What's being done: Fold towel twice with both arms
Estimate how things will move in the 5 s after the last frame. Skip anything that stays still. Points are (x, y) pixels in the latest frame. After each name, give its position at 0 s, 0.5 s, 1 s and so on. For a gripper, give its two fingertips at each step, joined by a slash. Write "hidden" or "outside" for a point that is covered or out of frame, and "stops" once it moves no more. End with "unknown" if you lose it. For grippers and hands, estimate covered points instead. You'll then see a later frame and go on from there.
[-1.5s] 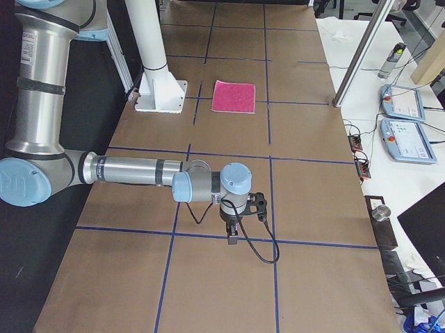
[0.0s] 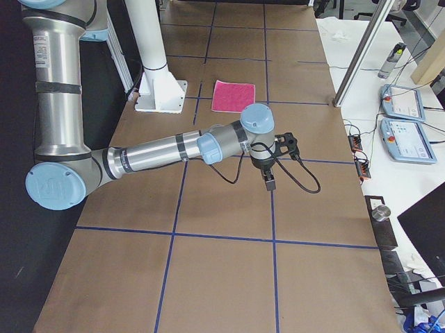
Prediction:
robot's left gripper: outside (261, 10)/(256, 15) (249, 31)/(247, 36) (236, 51)/(237, 57) (231, 67)/(232, 72) (225, 74)/(226, 79) (220, 78)/(221, 83) (216, 81)/(216, 85) (218, 82)/(218, 84) stops
robot's right gripper: (263, 168)/(269, 189) (261, 136)/(267, 155) (250, 112)/(251, 129) (240, 104)/(239, 118) (235, 98)/(232, 111) (230, 95)/(227, 107) (227, 95)/(225, 106) stops

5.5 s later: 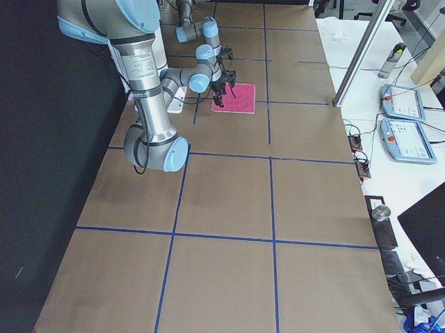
robot's right gripper: (225, 95)/(222, 107) (222, 97)/(219, 107) (218, 101)/(214, 110) (215, 105)/(212, 112) (214, 106)/(210, 113) stops

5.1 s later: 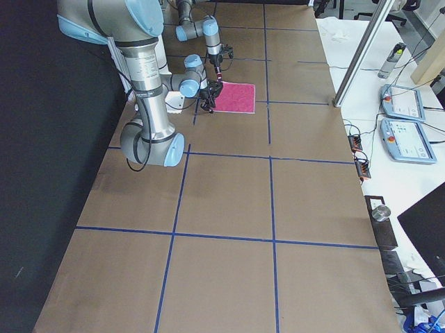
robot's left gripper: (221, 82)/(221, 82) (221, 82)/(221, 82) (221, 82)/(221, 82) (221, 82)/(221, 82) (220, 77)/(220, 78) (217, 68)/(217, 68) (224, 69)/(224, 69) (229, 75)/(229, 75) (235, 78)/(235, 78) (248, 73)/(250, 79) (247, 70)/(248, 79)
robot's right gripper: (214, 108)/(212, 113) (215, 108)/(212, 112) (214, 107)/(212, 111) (214, 108)/(214, 108) (215, 99)/(215, 99) (213, 89)/(213, 90) (220, 94)/(220, 94) (230, 97)/(230, 98) (236, 100)/(236, 100) (251, 98)/(248, 104) (258, 95)/(254, 107)

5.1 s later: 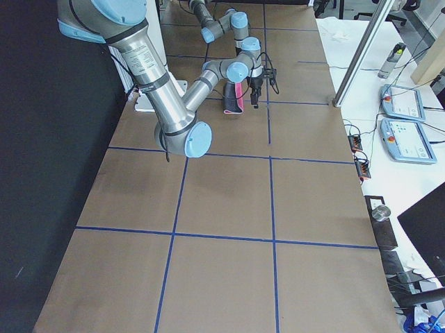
robot's left gripper: (246, 71)/(247, 79) (238, 77)/(239, 84) (232, 82)/(232, 88) (230, 81)/(231, 87) (229, 83)/(229, 87) (229, 86)/(229, 86) (229, 85)/(229, 85) (229, 87)/(229, 87) (232, 96)/(232, 96) (231, 108)/(231, 108) (230, 107)/(230, 111)
robot's right gripper: (259, 96)/(256, 108) (260, 100)/(259, 112) (260, 101)/(260, 114) (260, 101)/(260, 114) (260, 103)/(260, 116) (260, 104)/(259, 117) (260, 104)/(259, 117) (260, 104)/(260, 117) (263, 109)/(264, 123) (267, 118)/(268, 132) (267, 120)/(269, 134)

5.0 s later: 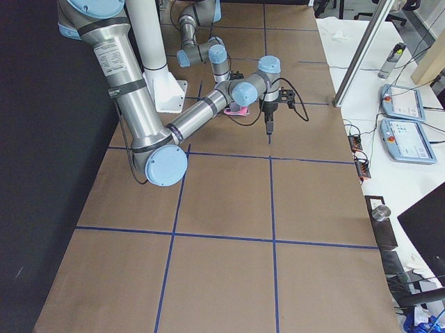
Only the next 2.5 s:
robot's left gripper: (230, 108)/(230, 112) (240, 80)/(239, 91) (256, 43)/(251, 52) (265, 10)/(259, 17) (253, 1)/(249, 6) outside
robot's right gripper: (267, 120)/(269, 134) (269, 122)/(272, 136) (268, 144)/(273, 160) (256, 177)/(262, 197) (239, 203)/(240, 226) (233, 208)/(233, 231)

